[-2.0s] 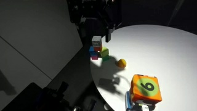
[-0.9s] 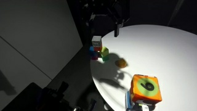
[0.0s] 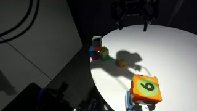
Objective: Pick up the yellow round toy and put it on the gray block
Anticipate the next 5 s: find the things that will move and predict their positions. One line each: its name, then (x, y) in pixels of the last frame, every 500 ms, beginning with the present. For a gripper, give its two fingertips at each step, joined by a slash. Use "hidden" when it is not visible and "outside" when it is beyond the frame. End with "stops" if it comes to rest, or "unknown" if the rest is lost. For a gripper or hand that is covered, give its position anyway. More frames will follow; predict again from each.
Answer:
gripper: (144, 31)/(122, 30) (152, 41)/(130, 38) (152, 50)/(130, 46) (149, 52)/(128, 49) (146, 48)/(126, 47) (146, 48)/(126, 47) (144, 48)/(125, 48) (135, 50)/(119, 49) (128, 54)/(114, 52) (126, 59)/(113, 56) (127, 60)/(115, 57)

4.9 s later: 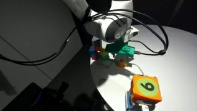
yellow round toy: (122, 64) (122, 64) (122, 64) (122, 64) (122, 63) (125, 58) (126, 52) (124, 42) (116, 33) (110, 32) (104, 31)
gripper: (127, 59)/(114, 57) (128, 60)/(115, 58) (128, 62)/(116, 60) (126, 64)/(118, 63) (127, 64)/(118, 62) (129, 59)/(120, 58) (131, 53)/(121, 52) (129, 43)/(119, 43) (122, 34)/(111, 34) (113, 30)/(102, 31) (108, 31)/(97, 32)

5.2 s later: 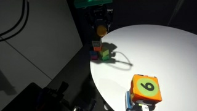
yellow round toy: (102, 31) (102, 31) (102, 31) (100, 31) (96, 31) (95, 31) (94, 31) (94, 31) (95, 32) (96, 33) (95, 34)
gripper: (108, 32)/(97, 32) (108, 32)/(97, 32) (107, 32)/(97, 33) (105, 32)/(95, 32) (102, 31)/(92, 32) (98, 31)/(89, 32) (99, 31)/(90, 32) (99, 32)/(90, 33) (100, 32)/(91, 33) (101, 33)/(91, 34) (100, 34)/(91, 35)

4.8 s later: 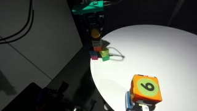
gripper: (100, 34)/(91, 34) (100, 35)/(91, 36) (101, 35)/(91, 36) (101, 36)/(92, 36) (102, 35)/(90, 36) (103, 35)/(90, 36) (103, 33)/(89, 34) (101, 30)/(88, 31) (98, 29)/(84, 29) (95, 29)/(80, 29) (93, 24)/(78, 25)

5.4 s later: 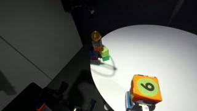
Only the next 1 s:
gripper: (92, 19)/(76, 21) (86, 19)/(71, 19) (85, 20)/(70, 19)

